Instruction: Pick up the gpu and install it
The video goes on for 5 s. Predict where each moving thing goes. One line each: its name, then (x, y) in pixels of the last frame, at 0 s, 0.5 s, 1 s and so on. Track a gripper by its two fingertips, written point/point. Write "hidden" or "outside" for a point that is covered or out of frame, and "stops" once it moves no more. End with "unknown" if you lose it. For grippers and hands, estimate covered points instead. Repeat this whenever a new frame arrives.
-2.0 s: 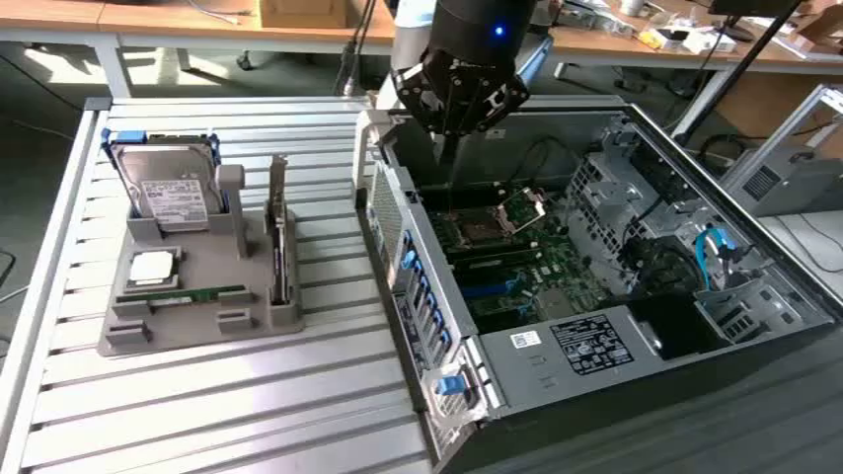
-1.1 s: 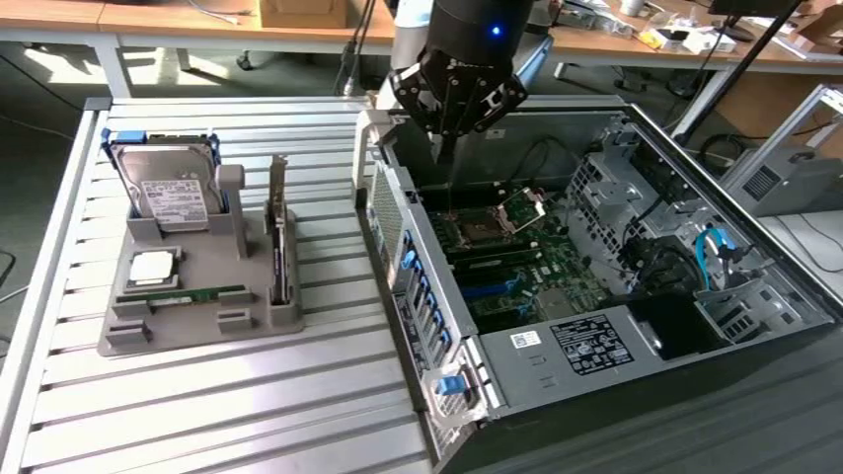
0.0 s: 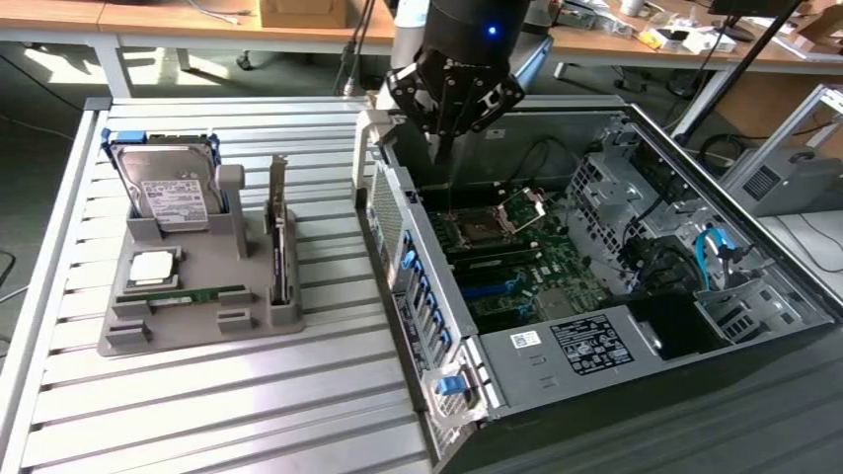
gripper: (438, 157)/(438, 157) (434, 157)/(434, 157) (431, 158)/(431, 158) (428, 158)/(428, 158) (424, 158)/(424, 158) (420, 158)/(420, 158) (415, 159)/(415, 159) (411, 159)/(411, 159) (408, 159)/(408, 159) (403, 159)/(402, 159) (398, 159)/(398, 159)

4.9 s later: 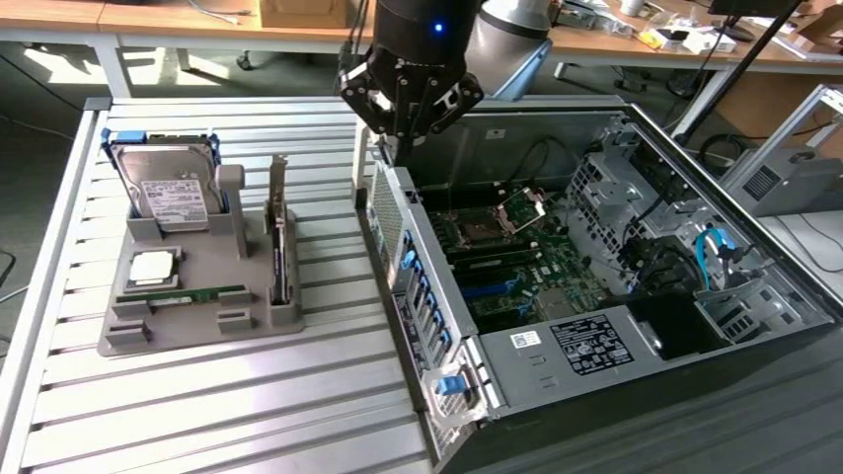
gripper: (399, 159)/(399, 159) (394, 160)/(394, 160) (390, 160)/(389, 160) (385, 160)/(385, 160) (381, 160)/(381, 160) (377, 161)/(377, 161) (372, 161)/(372, 161) (367, 161)/(367, 161) (363, 161)/(363, 161) (358, 162)/(358, 162) (353, 162)/(353, 162)

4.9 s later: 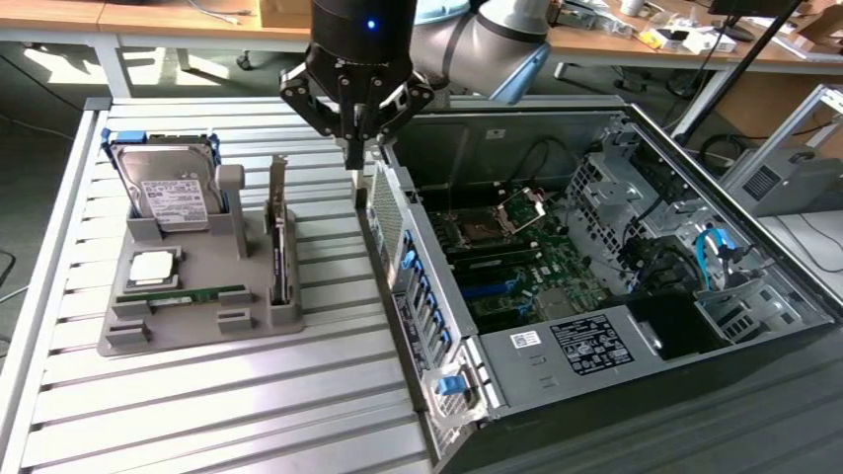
gripper: (354, 162)/(353, 162) (350, 162)/(350, 162) (347, 162)/(346, 162) (341, 163)/(341, 163) (335, 163)/(335, 163) (331, 163)/(331, 163) (326, 163)/(326, 163) (320, 164)/(320, 164) (314, 164)/(314, 164) (307, 164)/(307, 164) (301, 165)/(301, 165)

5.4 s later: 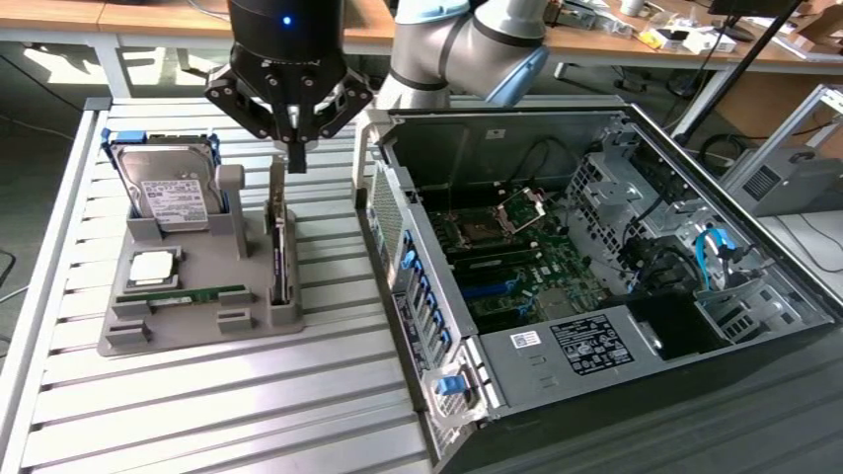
gripper: (297, 165)/(297, 165) (292, 165)/(292, 165) (292, 165)/(291, 165) (292, 165)/(291, 165) (292, 165)/(291, 165) (307, 165)/(275, 165) (309, 164)/(273, 165) (309, 165)/(273, 165) (306, 166)/(270, 167) stops

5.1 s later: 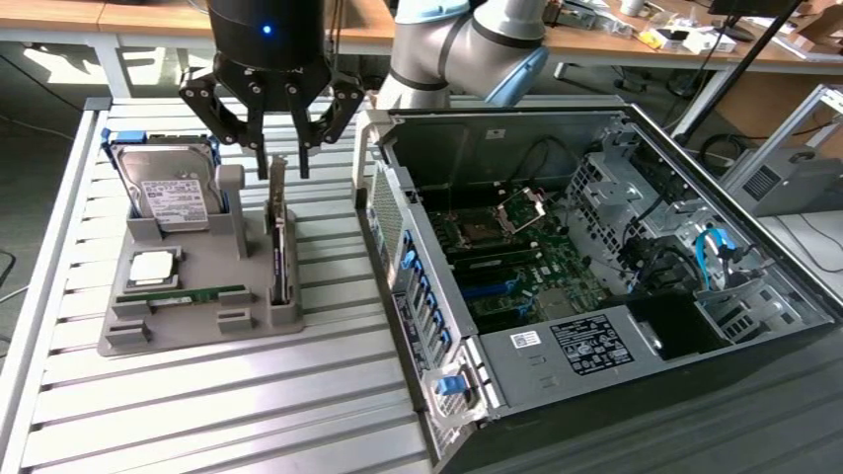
gripper: (302, 170)/(266, 171) (301, 171)/(265, 172) (296, 172)/(260, 173) (294, 174)/(258, 175) (294, 178)/(258, 179) (294, 182)/(258, 183) (294, 185)/(259, 186) (296, 187)/(261, 188) (301, 188)/(266, 189) stops

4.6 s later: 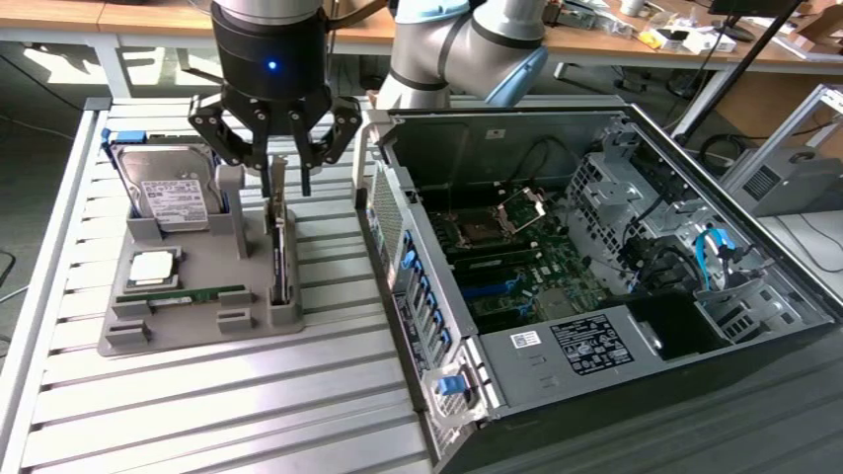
gripper: (303, 188)/(269, 189) (303, 189)/(269, 190) (303, 191)/(269, 192) (303, 193)/(270, 194) (304, 194)/(270, 196) (304, 197)/(270, 198) (304, 199)/(270, 200) (304, 201)/(270, 202) (304, 203)/(271, 204) stops

